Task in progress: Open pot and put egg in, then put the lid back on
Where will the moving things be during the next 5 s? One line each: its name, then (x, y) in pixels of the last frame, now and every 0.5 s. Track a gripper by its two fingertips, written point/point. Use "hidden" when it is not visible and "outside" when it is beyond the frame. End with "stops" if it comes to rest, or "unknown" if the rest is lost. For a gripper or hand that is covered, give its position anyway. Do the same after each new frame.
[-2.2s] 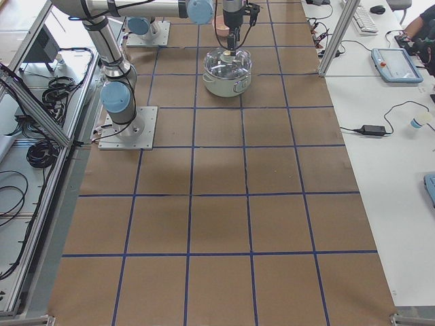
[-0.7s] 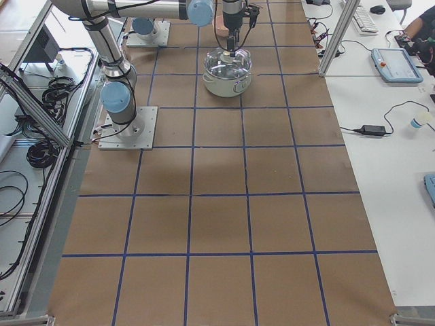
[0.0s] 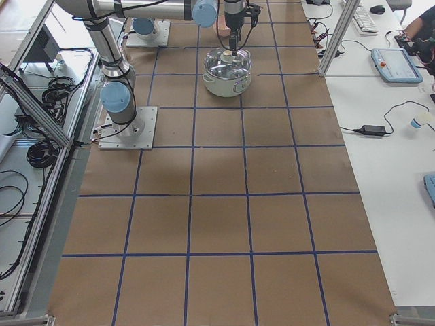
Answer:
glass pot lid: (228, 62) (228, 62) (228, 62) (228, 62) (228, 62) (228, 62) (232, 60) (236, 59) (240, 59) (244, 64) (247, 67)
right gripper: (235, 56)/(234, 51) (232, 57)/(232, 52) (230, 58)/(229, 53) (227, 59)/(227, 54) (228, 59)/(228, 55) (229, 59)/(229, 55) (233, 57)/(233, 53) (238, 55)/(237, 51) (242, 54)/(241, 51) (247, 59)/(246, 55) (249, 62)/(248, 59)

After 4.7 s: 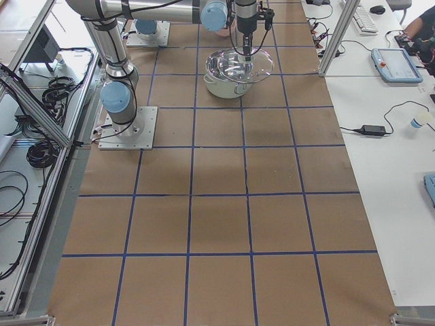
right gripper: (248, 60)/(247, 57) (249, 64)/(248, 60) (250, 67)/(249, 63) (248, 68)/(248, 64) (246, 69)/(246, 64) (246, 69)/(245, 65) (246, 69)/(245, 65) (245, 69)/(244, 65) (245, 68)/(244, 64) stops
left gripper: outside outside outside outside (243, 42)/(243, 39) (241, 49)/(241, 45) (239, 56)/(239, 52) (238, 63)/(238, 59) (238, 64)/(238, 60) (240, 53)/(240, 49) (241, 46)/(241, 41)

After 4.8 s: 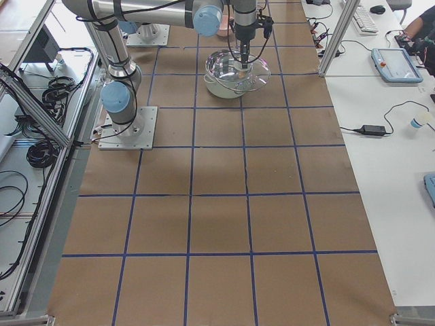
glass pot lid: (242, 72) (241, 65) (240, 59) (239, 54) (239, 54) (239, 54) (239, 54) (238, 55) (236, 57) (233, 60) (232, 61)
right gripper: (244, 68)/(243, 64) (243, 61)/(242, 57) (242, 55)/(241, 51) (240, 49)/(240, 46) (240, 49)/(239, 46) (240, 49)/(239, 46) (240, 49)/(239, 46) (240, 50)/(239, 47) (237, 52)/(236, 49) (234, 55)/(234, 51) (233, 56)/(233, 52)

